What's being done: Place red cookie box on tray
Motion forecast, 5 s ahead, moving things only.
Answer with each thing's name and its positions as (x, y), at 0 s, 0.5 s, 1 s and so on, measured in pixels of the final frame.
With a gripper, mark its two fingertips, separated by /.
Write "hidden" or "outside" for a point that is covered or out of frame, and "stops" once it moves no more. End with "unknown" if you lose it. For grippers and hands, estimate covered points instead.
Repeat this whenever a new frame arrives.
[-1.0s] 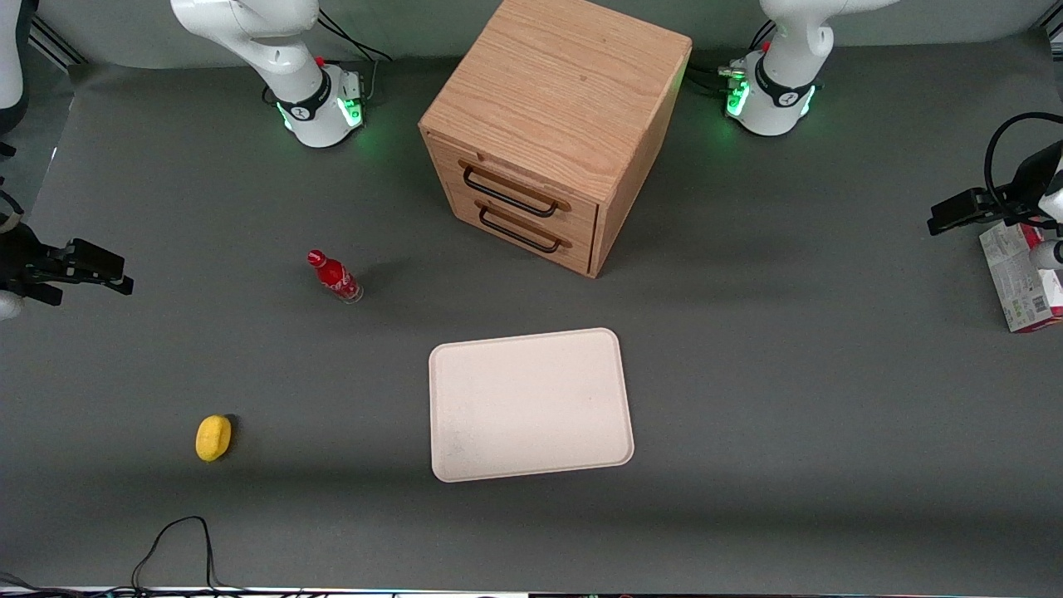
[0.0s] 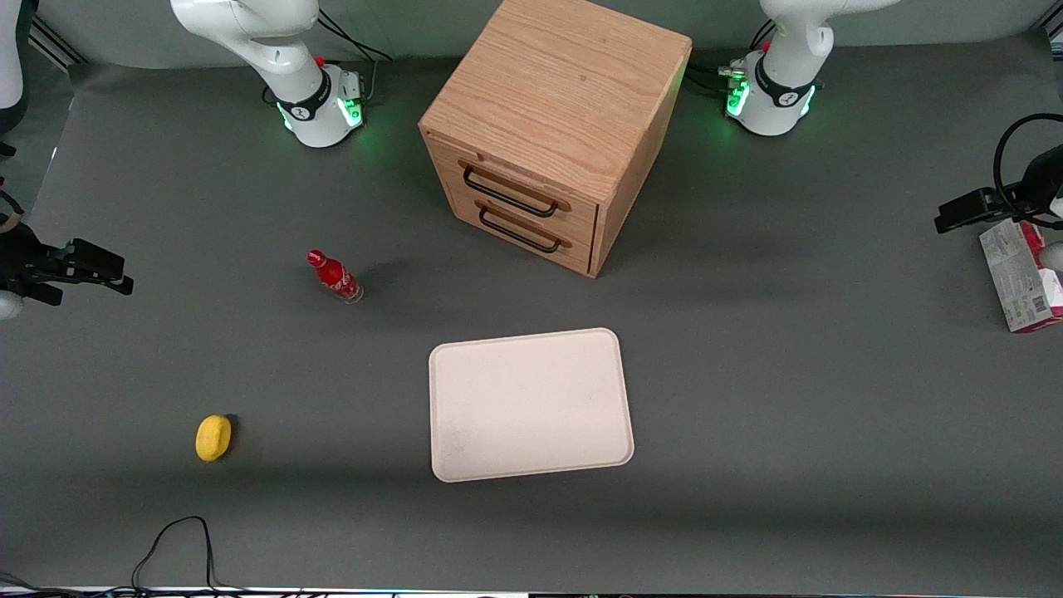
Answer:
gripper: (939, 226)/(1008, 215) (975, 227)/(1045, 212) outside outside outside (1059, 262)/outside (1015, 267)/(1059, 257) (1012, 269)/(1051, 259) (1025, 267)/(1031, 265) outside outside

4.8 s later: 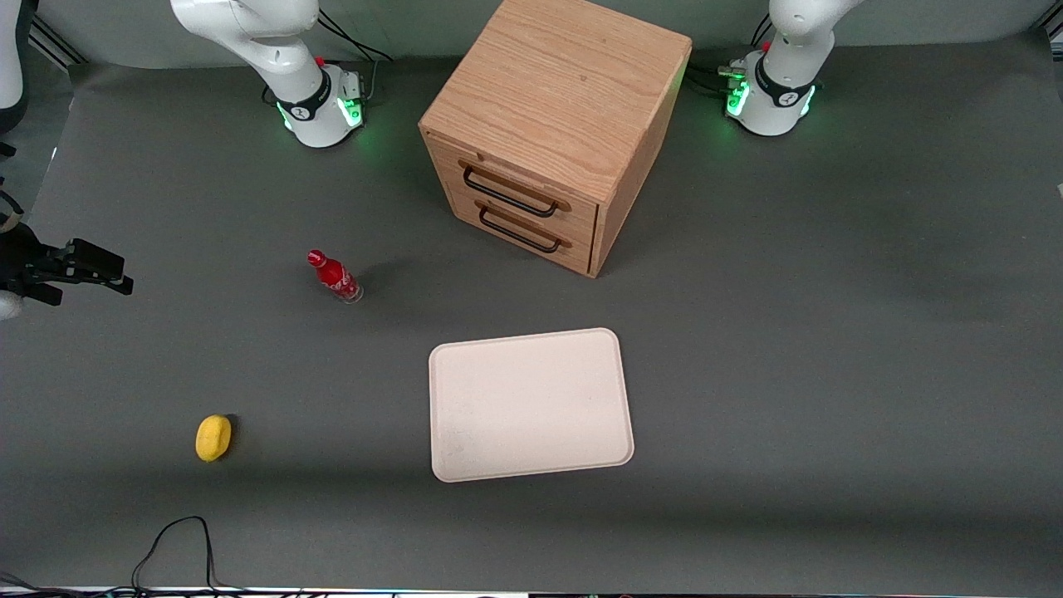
red and white cookie box: hidden hidden (868, 263) (696, 310) (628, 352) (620, 361) (612, 371) (606, 377) stops
gripper: outside outside (862, 252)/(865, 251) (685, 305)/(687, 305) (616, 349)/(618, 349) (599, 366)/(600, 366) (605, 370)/(607, 370) (601, 375)/(608, 374) (584, 379)/(625, 372) (621, 378)/(671, 372) (737, 348)/(797, 346)

